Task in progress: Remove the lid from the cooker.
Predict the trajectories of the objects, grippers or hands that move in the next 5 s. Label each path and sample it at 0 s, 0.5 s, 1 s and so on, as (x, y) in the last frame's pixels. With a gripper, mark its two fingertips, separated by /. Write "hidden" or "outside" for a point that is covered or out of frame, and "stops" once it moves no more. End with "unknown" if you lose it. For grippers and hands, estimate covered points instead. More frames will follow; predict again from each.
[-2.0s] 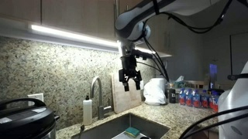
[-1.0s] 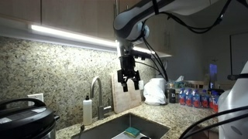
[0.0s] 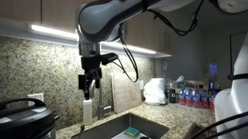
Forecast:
gripper: (98, 88)/(88, 97) (74, 84)/(61, 94) (59, 78)/(46, 91) (56, 80)/(43, 95) (43, 82)/(32, 101) (29, 88)/(21, 107) (7, 90)/outside outside outside outside (1, 102)/(0, 104)

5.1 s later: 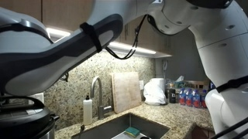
black pressure cooker lid: (19, 120) (20, 119) (22, 119) (25, 121) (26, 122) (25, 120) (22, 120) (20, 120) stops
gripper: (2, 101)/(1, 103) (6, 99)/(5, 101) (14, 95)/(14, 97) (23, 101)/(23, 103) (26, 100)/(26, 102) (26, 101)/(25, 102) (17, 102)/(17, 103) (14, 102)/(14, 103) (12, 102)/(12, 103) (14, 100)/(15, 101) (14, 101)/(15, 102)

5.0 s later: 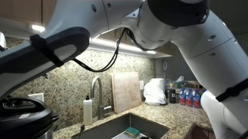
black pressure cooker lid: (20, 120) (20, 120) (21, 120) (20, 120) (20, 119) (22, 115) (26, 100) (26, 104) (30, 106) (48, 105) (69, 104)
gripper: (14, 101)/(15, 102) (14, 96)/(18, 106) (20, 95)/(24, 105) (21, 100)/(22, 103) (24, 98)/(25, 100) (26, 94)/(26, 97) (29, 84)/(30, 86) (30, 86)/(30, 88) (38, 85)/(38, 88) (56, 84)/(56, 86) (77, 85)/(76, 88)

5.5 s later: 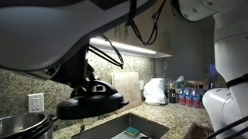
black pressure cooker lid: (91, 103) (112, 103) (118, 106) (125, 103) (137, 97) (152, 93) (158, 93) (162, 93) (170, 89) (171, 86) (173, 87)
gripper: (97, 83)/(97, 85) (117, 83)/(117, 85) (122, 84)/(122, 86) (123, 83)/(123, 85) (136, 81)/(136, 83) (158, 77)/(158, 78) (158, 79)/(158, 81) (163, 82)/(163, 83) (171, 78)/(171, 79) (172, 76)/(172, 77) (173, 77)/(173, 78)

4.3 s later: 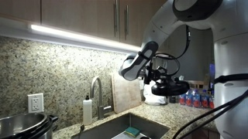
black pressure cooker lid: (170, 87) (172, 86) (172, 91) (175, 95) (176, 95) (175, 96) (172, 99) (171, 103) (172, 104) (170, 105) (170, 106)
gripper: (171, 77)/(171, 78) (174, 76)/(173, 77) (172, 81)/(172, 82) (176, 86)/(176, 87) (179, 85)/(179, 86) (177, 87)/(177, 88) (175, 90)/(175, 91) (174, 95)/(173, 96) (174, 97)/(174, 98) (172, 98)/(172, 98) (170, 98)/(170, 99)

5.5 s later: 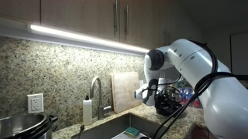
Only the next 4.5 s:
gripper: (171, 99)/(170, 100) (171, 97)/(170, 102) (170, 94)/(168, 102) (169, 93)/(168, 102) (170, 93)/(169, 102) (169, 94)/(168, 103) (164, 94)/(162, 103) (162, 90)/(159, 98) (160, 83)/(157, 92) (154, 84)/(149, 91)

